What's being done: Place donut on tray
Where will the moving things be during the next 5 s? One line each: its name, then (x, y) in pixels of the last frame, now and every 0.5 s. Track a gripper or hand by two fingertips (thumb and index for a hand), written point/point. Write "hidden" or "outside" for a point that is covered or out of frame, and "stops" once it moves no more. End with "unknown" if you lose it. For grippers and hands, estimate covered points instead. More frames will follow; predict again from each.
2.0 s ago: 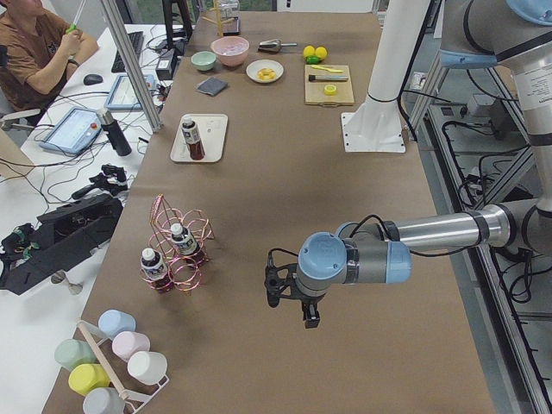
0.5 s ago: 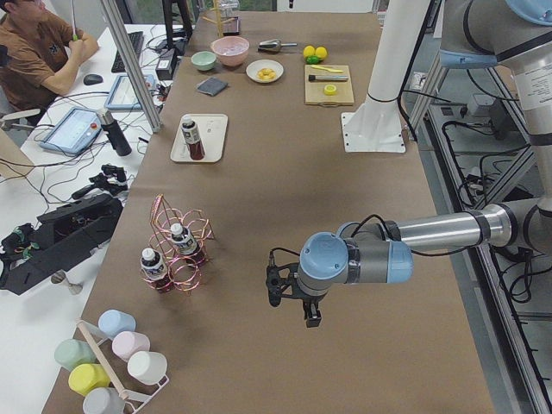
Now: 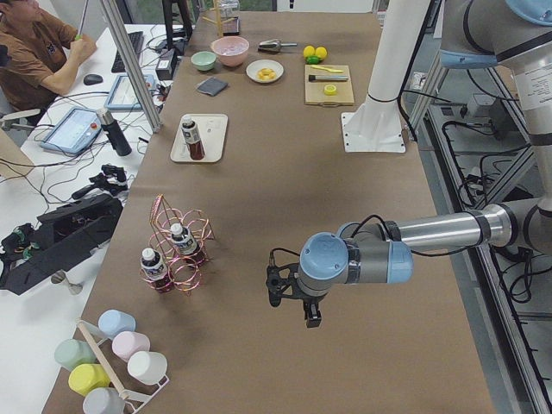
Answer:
left gripper: outside outside outside outside outside outside outside (274, 34)/(280, 30) (272, 51)/(276, 46) (271, 61)/(274, 57) (272, 64)/(275, 61)
hand on the left: (76, 39)/(84, 41) (80, 47)/(84, 49) (88, 69)/(102, 72) (88, 72)/(103, 76) (88, 71)/(101, 76) (90, 68)/(104, 72) (107, 55)/(120, 54) (122, 42)/(135, 38) (81, 52)/(89, 53) (57, 58)/(62, 62) outside

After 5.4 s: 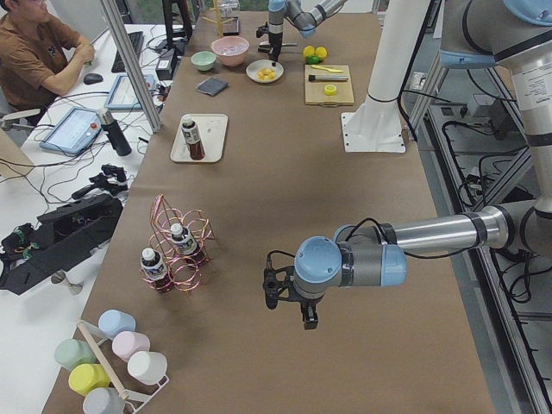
white plate with yellow donut: (265, 71) (264, 75) (245, 85) (225, 97) (209, 108) (206, 118) (205, 124) (204, 130) stops
left gripper: (273, 66)/(275, 63) (271, 67)/(272, 65) (256, 78)/(257, 75) (239, 89)/(241, 86) (226, 101)/(228, 98) (223, 112)/(226, 109) (219, 114)/(226, 112) (215, 117)/(225, 116) (229, 94)/(240, 92) (249, 63)/(259, 60) (263, 39)/(270, 36)

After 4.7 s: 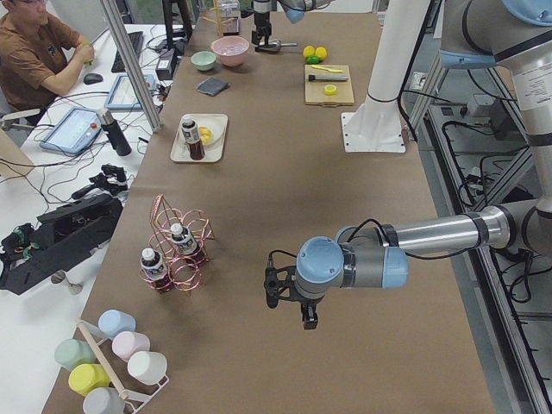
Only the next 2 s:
left gripper: (256, 51)/(267, 48) (267, 32)/(272, 29) (273, 21)/(275, 17) outside outside
right gripper: (310, 329)/(309, 320) (309, 328)/(308, 319) (305, 325)/(304, 316) (298, 317)/(297, 308) (290, 309)/(290, 301)

